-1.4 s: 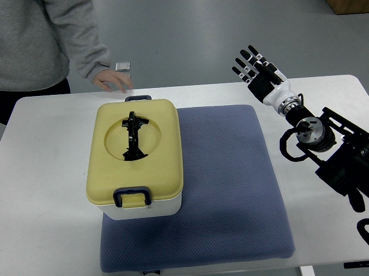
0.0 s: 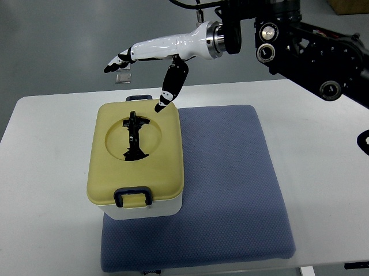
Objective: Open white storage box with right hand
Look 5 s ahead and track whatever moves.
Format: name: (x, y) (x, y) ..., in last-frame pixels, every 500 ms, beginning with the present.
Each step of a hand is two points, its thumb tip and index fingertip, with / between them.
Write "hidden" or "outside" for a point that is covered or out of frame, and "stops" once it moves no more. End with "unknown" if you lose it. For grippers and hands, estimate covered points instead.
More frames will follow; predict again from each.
yellow lid with black handle: (135, 151) (135, 151) (135, 151) (135, 151) (134, 151) (183, 113) (224, 90) (232, 130) (234, 161) (230, 161) (229, 161)
right white and black robot hand: (156, 110)/(105, 71) (149, 131)/(99, 94) (142, 151)/(92, 117) (140, 137)/(100, 118) (133, 128)/(117, 127) (186, 88)/(170, 86) (229, 65)/(214, 63) (232, 109)/(218, 106) (229, 142)/(217, 140) (235, 153)/(210, 124) (248, 120)/(232, 80)

